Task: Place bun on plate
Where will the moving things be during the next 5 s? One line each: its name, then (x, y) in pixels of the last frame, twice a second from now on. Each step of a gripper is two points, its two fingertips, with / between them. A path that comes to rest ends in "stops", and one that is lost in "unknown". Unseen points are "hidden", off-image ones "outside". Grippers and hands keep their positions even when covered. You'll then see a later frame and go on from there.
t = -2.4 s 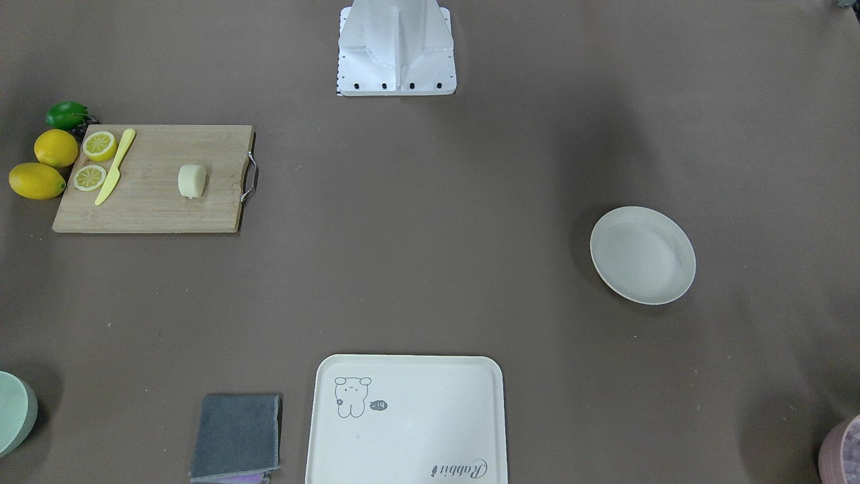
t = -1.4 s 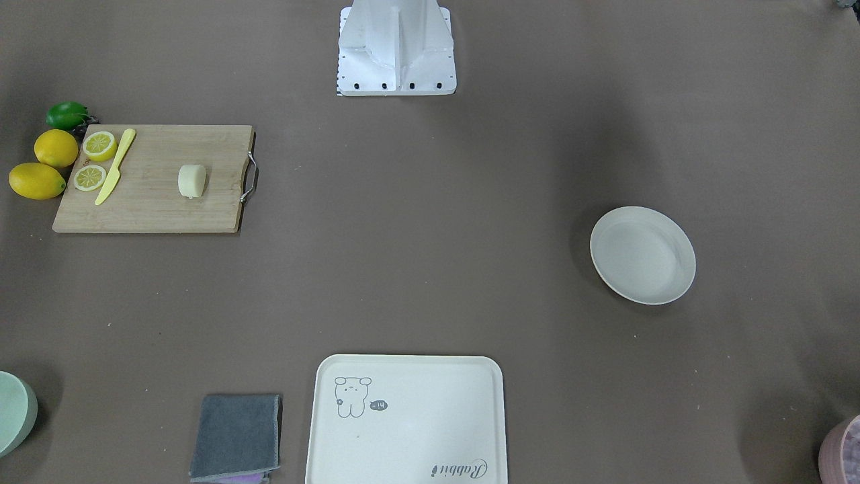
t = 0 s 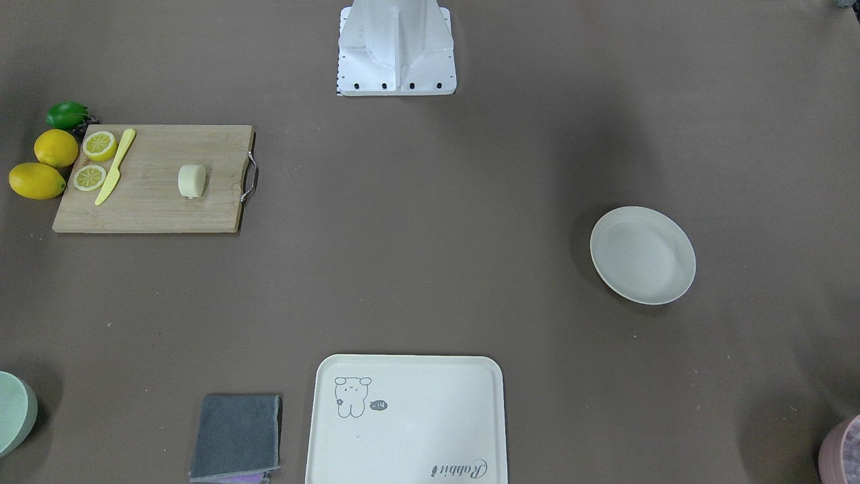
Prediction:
round white plate: (642, 255) (642, 255) (642, 255) (642, 255) (642, 255) (642, 255) (642, 252) (564, 241) (476, 230) (430, 228) (405, 232)
robot's left gripper: outside outside/(856, 166) (804, 212)/(757, 203) (751, 239)/(711, 234) (713, 249)/(680, 245) (701, 253)/(672, 250) (686, 253)/(681, 253) (657, 244)/(655, 244) (539, 227)/(537, 227) (466, 222)/(464, 222) (448, 224)/(446, 224)
robot's right gripper: outside outside outside outside outside outside outside outside (110, 178)/(56, 186) (188, 169)/(136, 175) (210, 165)/(159, 169)

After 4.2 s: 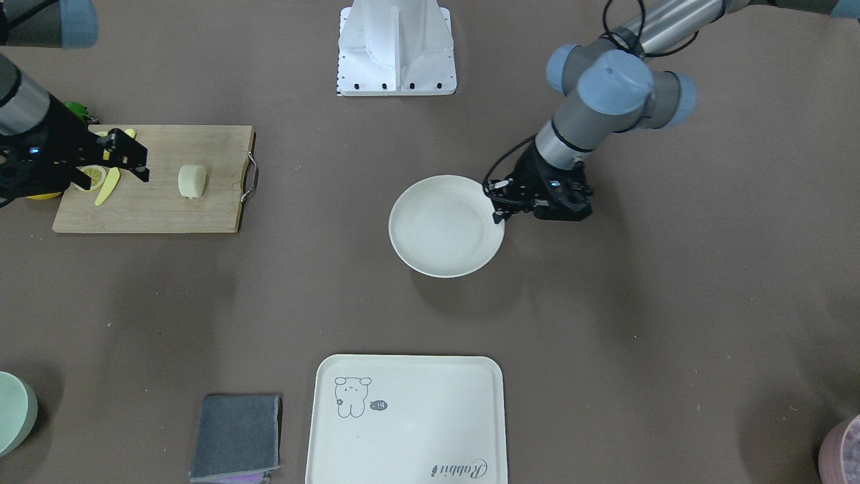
round white plate: (446, 226) (421, 229) (398, 233) stops
pale steamed bun: (192, 180) (192, 180) (192, 180) (192, 180) (192, 180) (192, 180) (191, 181) (212, 184) (245, 188) (293, 199) (341, 211)
robot's left gripper: (499, 221)/(497, 221) (458, 224)/(456, 224) (447, 225)/(445, 225) (448, 224)/(435, 224) (457, 231)/(420, 221) (470, 239)/(426, 226) (481, 241)/(437, 234) (484, 245)/(440, 239) (503, 249)/(460, 241) (548, 263)/(505, 257) (671, 255)/(628, 245)
robot's right gripper: (147, 177)/(92, 184) (200, 166)/(149, 171) (209, 167)/(159, 171) (207, 174)/(158, 177) (213, 180)/(165, 182) (214, 176)/(168, 178) (211, 177)/(173, 179) (204, 181)/(194, 182) (252, 187)/(246, 187) (343, 209)/(338, 209) (376, 220)/(370, 220)

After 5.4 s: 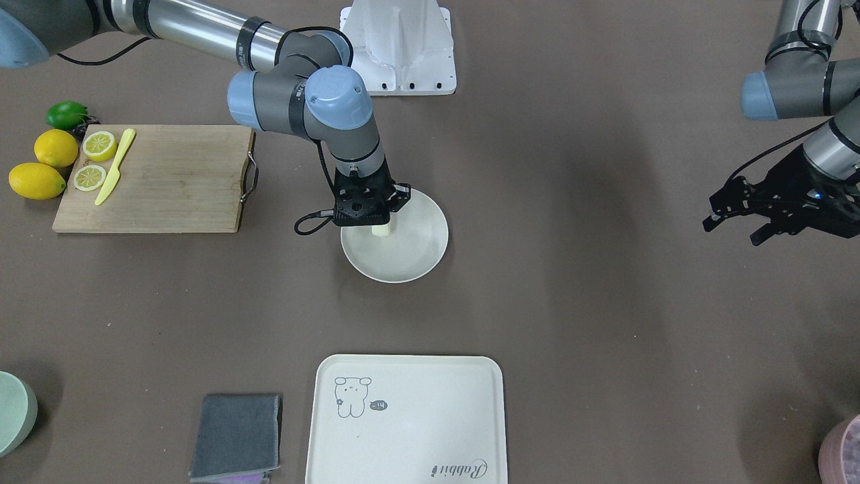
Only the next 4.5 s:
robot's left gripper: (749, 242)/(705, 229) (765, 242)/(720, 229) (776, 243)/(730, 231) outside/(812, 226) outside/(851, 195) outside outside outside outside outside
robot's right gripper: (386, 223)/(380, 223) (394, 223)/(377, 224) (399, 222)/(354, 223) (257, 237)/(206, 243) (60, 240)/(1, 252) outside outside outside outside outside

